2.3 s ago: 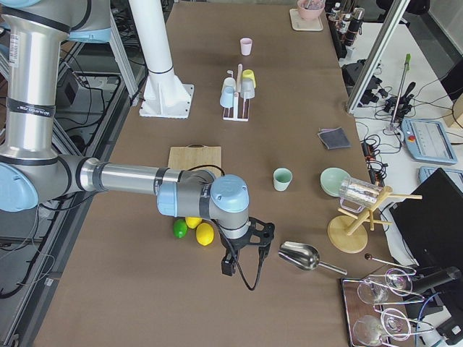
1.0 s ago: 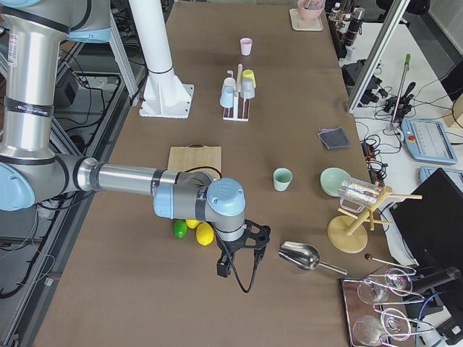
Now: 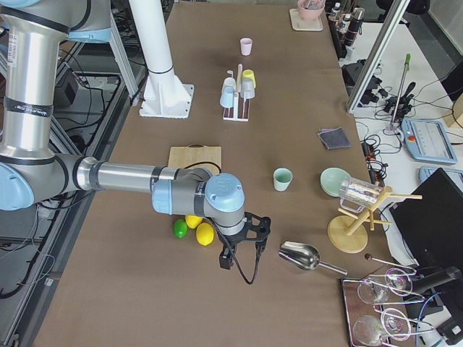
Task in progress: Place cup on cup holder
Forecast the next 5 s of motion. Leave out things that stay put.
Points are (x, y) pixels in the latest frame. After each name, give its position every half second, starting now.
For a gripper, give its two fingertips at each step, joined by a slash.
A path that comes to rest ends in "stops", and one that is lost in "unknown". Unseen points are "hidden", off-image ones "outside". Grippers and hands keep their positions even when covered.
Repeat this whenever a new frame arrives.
robot's left gripper: outside (274, 4)/(267, 11) (268, 16)/(258, 24) (260, 23)/(248, 29) (258, 26)/(244, 31) (256, 35)/(242, 37) (257, 44)/(244, 44) (255, 48)/(242, 48) (250, 52)/(237, 51) (247, 52)/(234, 50) (251, 48)/(238, 46)
robot's right gripper: (238, 237)/(230, 263) (259, 213)/(253, 239) (270, 188)/(267, 212) (267, 163)/(266, 184) (266, 151)/(270, 169) (267, 143)/(273, 158) (271, 143)/(282, 156) (274, 144)/(287, 157) (275, 151)/(289, 163) (273, 158)/(288, 170) (276, 159)/(292, 169)

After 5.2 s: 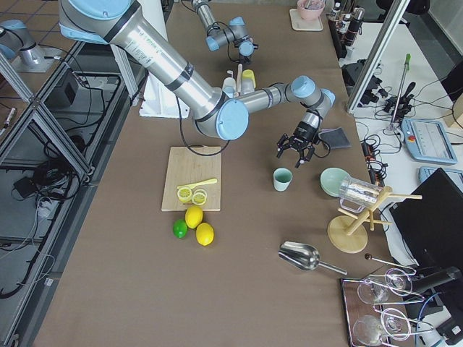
robot's right gripper: (277, 159)/(294, 168) (279, 162)/(297, 170) (279, 166)/(297, 174) (278, 170)/(296, 178) (276, 171)/(294, 180) (274, 175)/(292, 184) (273, 176)/(291, 185) (272, 176)/(290, 185) (272, 176)/(287, 183) stops

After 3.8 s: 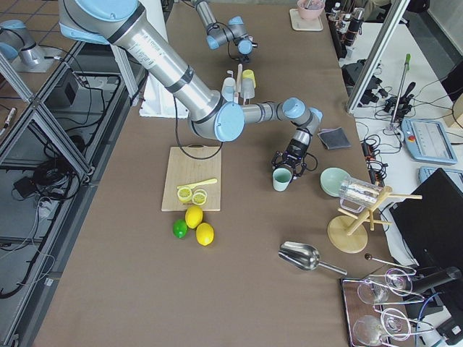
mint green cup: (281, 179) (283, 176) (284, 174) (285, 171) (290, 161) (295, 151) (297, 142) (298, 133) (298, 124) (291, 105) (284, 91)
robot's left gripper: (252, 45)/(241, 44) (252, 44)/(242, 43) (252, 40)/(242, 39) (253, 38)/(244, 37) (258, 31)/(247, 33) (266, 26)/(256, 31) (276, 19)/(267, 27) (281, 22)/(273, 31) (280, 33)/(271, 40) (277, 31)/(267, 37) (273, 30)/(262, 35)
robot's right gripper: (273, 176)/(288, 183) (272, 176)/(286, 182) (273, 175)/(286, 181) (278, 169)/(292, 175) (289, 162)/(302, 166) (293, 149)/(305, 155) (295, 141)/(307, 147) (296, 136)/(308, 143) (297, 118)/(308, 124) (288, 97)/(300, 102) (276, 84)/(287, 91)

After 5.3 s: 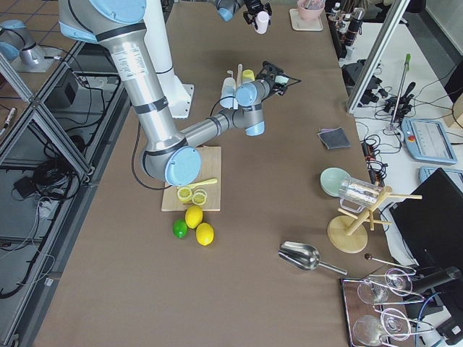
mint green cup: (280, 84) (272, 80) (264, 77) (260, 78) (256, 78) (253, 79) (251, 81) (249, 83) (248, 86) (247, 92) (246, 98)
pink cup: (262, 22) (250, 36) (238, 50) (234, 55) (229, 61) (228, 64) (228, 65) (228, 66) (229, 67) (229, 73) (229, 78)
robot's left gripper: (269, 27)/(258, 31) (259, 34)/(248, 37) (246, 55)/(234, 56) (240, 61)/(227, 63) (235, 68)/(223, 70) (234, 70)/(222, 71) (235, 70)/(223, 72) (235, 71)/(223, 73) (236, 72)/(224, 74) (236, 72)/(223, 74) (238, 69)/(221, 72)
robot's right gripper: (274, 78)/(285, 84) (268, 74)/(279, 79) (259, 74)/(270, 78) (254, 76)/(265, 81) (251, 76)/(262, 81) (247, 76)/(258, 80) (247, 77)/(257, 81) (244, 79)/(255, 83) (242, 80)/(254, 85) (240, 81)/(255, 87) (238, 89)/(254, 94)

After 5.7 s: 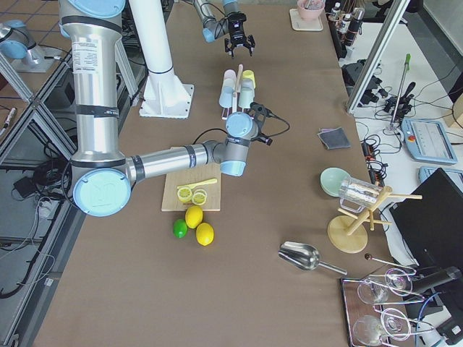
robot's left gripper: (251, 58)/(234, 61) (259, 55)/(244, 58) (261, 47)/(250, 53) (258, 37)/(250, 43) (255, 19)/(250, 25) (261, 2)/(259, 10) outside outside outside outside outside
robot's right gripper: (249, 130)/(266, 139) (257, 165)/(269, 183) (259, 208)/(261, 232) (249, 238)/(244, 265) (246, 243)/(239, 270) (245, 246)/(237, 273) (247, 244)/(242, 273) (248, 239)/(243, 267) (247, 240)/(242, 268) stops

